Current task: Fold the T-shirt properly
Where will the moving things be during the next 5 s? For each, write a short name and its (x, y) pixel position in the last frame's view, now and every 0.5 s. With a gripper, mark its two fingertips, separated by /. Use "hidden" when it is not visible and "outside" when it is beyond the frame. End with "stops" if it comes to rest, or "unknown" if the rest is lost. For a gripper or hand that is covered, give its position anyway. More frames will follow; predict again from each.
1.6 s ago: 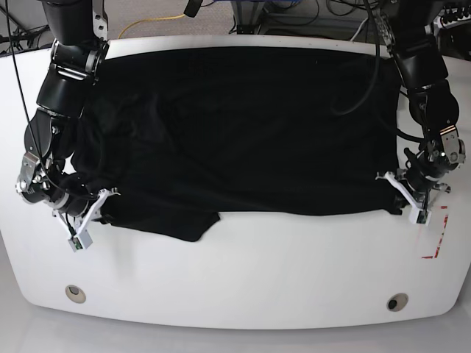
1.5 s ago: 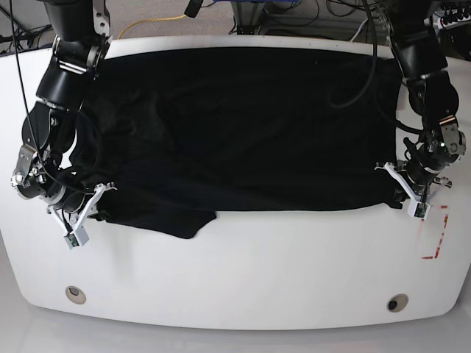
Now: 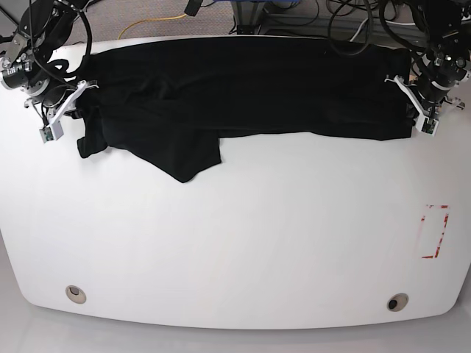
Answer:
black T-shirt: (238, 94) (238, 94) (238, 94) (238, 94) (238, 93) (235, 83) (235, 83) (235, 83) (236, 96) (236, 108) (236, 111)
robot's left gripper: (412, 123)/(411, 123) (421, 120)/(396, 109) (419, 137)/(393, 126) (402, 111)/(379, 103) (402, 115)/(379, 107) (403, 117)/(380, 110) (403, 118)/(380, 110) (404, 117)/(381, 110) (404, 119)/(381, 112) (399, 132)/(376, 125) (400, 129)/(377, 122)
robot's right gripper: (84, 116)/(81, 116) (100, 125)/(74, 130) (113, 134)/(91, 137) (106, 128)/(105, 128) (97, 104)/(97, 104) (91, 88)/(90, 88) (95, 94)/(71, 98) (123, 83)/(117, 84) (114, 103)/(106, 104) (100, 134)/(92, 134) (127, 160)/(102, 166)

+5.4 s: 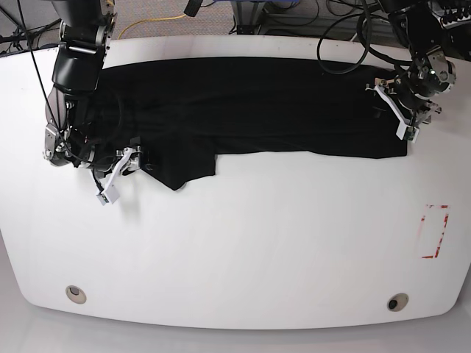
black T-shirt: (236, 111) (236, 110) (239, 108) (240, 103) (240, 102) (240, 103) (239, 104) (239, 104) (239, 104) (236, 103) (221, 103)
robot's left gripper: (400, 127)/(378, 121) (400, 127)/(378, 121) (400, 127)/(377, 121) (402, 127)/(379, 120) (402, 127)/(379, 120) (403, 127)/(380, 120) (423, 131)/(395, 127) (431, 117)/(407, 118) (405, 121)/(382, 120) (383, 115)/(381, 115) (326, 110)/(323, 108)
robot's right gripper: (155, 167)/(133, 171) (153, 166)/(153, 166) (134, 146)/(133, 146) (122, 111)/(121, 111) (92, 101)/(70, 100) (148, 105)/(132, 108) (149, 110)/(140, 112) stops

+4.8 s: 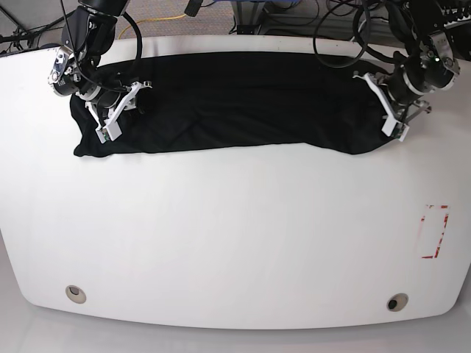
black T-shirt: (233, 102) (203, 104) (190, 105) (188, 105) (186, 105) (185, 105) (185, 105) (185, 105) (185, 105) (183, 107) (176, 117)
robot's left gripper: (366, 122)/(363, 120) (277, 112)/(275, 109) (247, 114)/(245, 112) (226, 119)/(224, 116) (196, 135)/(185, 114) (227, 139)/(215, 119) (286, 119)/(272, 102) (282, 111)/(268, 96) (283, 111)/(270, 96) (286, 119)/(272, 104) (272, 131)/(258, 118)
robot's right gripper: (148, 110)/(139, 112) (148, 110)/(139, 112) (148, 110)/(139, 112) (148, 110)/(139, 112) (148, 110)/(139, 112) (147, 113)/(138, 114) (125, 138)/(99, 138) (70, 126)/(49, 115) (105, 124)/(86, 116) (102, 123)/(100, 122) (87, 132)/(86, 132)

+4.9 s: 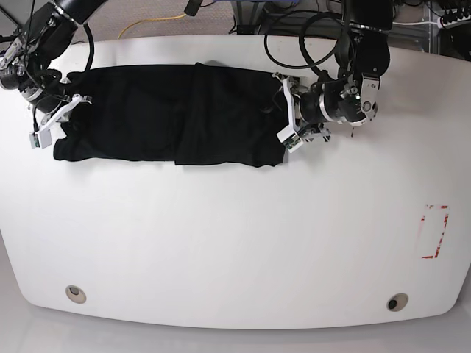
black T-shirt: (174, 115) (180, 128) (184, 135) (190, 136) (200, 137) (201, 136) (204, 136) (206, 135) (207, 135) (209, 133) (215, 129)
robot's left gripper: (277, 129)/(264, 115) (249, 138)/(236, 127) (232, 133)/(219, 121) (236, 135)/(224, 123) (287, 149)/(272, 139) (353, 144)/(338, 136) (361, 137)/(345, 129) (359, 137)/(344, 129) (354, 136)/(339, 127) stops
robot's right gripper: (85, 128)/(83, 128) (138, 141)/(136, 142) (181, 161)/(179, 161) (216, 146)/(185, 160) (210, 137)/(177, 155) (238, 135)/(214, 150) (283, 114)/(273, 125) (239, 123)/(228, 136) (244, 108)/(235, 118) (248, 107)/(247, 108) (258, 111)/(258, 112)

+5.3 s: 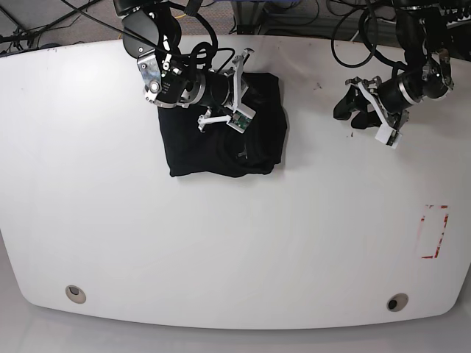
black T-shirt: (222, 124) (222, 124) (223, 124) (223, 124) (223, 124) (226, 122) (235, 115) (237, 113) (236, 113) (237, 114) (243, 120)
robot's left gripper: (355, 133)/(340, 126) (355, 134)/(340, 126) (355, 134)/(340, 126) (355, 133)/(340, 126) (355, 133)/(340, 126) (357, 132)/(342, 124) (354, 130)/(338, 121) (330, 134)/(315, 122) (276, 128)/(264, 110) (254, 109)/(244, 91) (273, 140)/(263, 123)
robot's right gripper: (260, 106)/(260, 107) (264, 106)/(258, 113) (275, 104)/(261, 120) (261, 116)/(257, 119) (260, 118)/(260, 119) (272, 107)/(271, 108) (279, 94)/(278, 95) (284, 102)/(265, 125) (205, 151)/(190, 163) (203, 142)/(195, 148) (193, 136)/(186, 141)

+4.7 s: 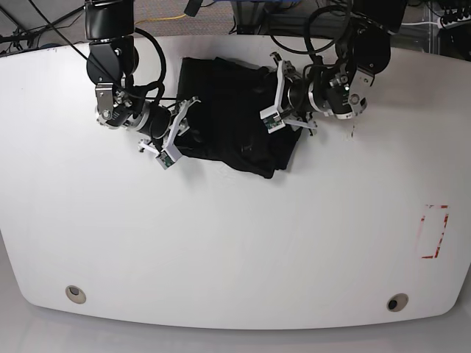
black T-shirt: (239, 115) (245, 123) (251, 131) (255, 137) (255, 136) (254, 135) (254, 135) (253, 135) (288, 141) (375, 143) (435, 129)
robot's left gripper: (267, 117)/(257, 99) (279, 158)/(269, 142) (296, 194)/(284, 176) (283, 140)/(271, 122) (285, 115)/(274, 98) (283, 123)/(272, 104) (252, 171)/(224, 149) (245, 159)/(214, 140) (270, 149)/(239, 135) (378, 143)/(350, 133) (458, 126)/(435, 118)
robot's right gripper: (201, 141)/(193, 146) (197, 126)/(189, 132) (231, 118)/(223, 126) (245, 131)/(237, 138) (209, 152)/(202, 159) (178, 175)/(169, 181) (168, 159)/(159, 165) (166, 155)/(157, 160) (162, 155)/(153, 159) (162, 152)/(153, 157) (161, 142)/(152, 148)

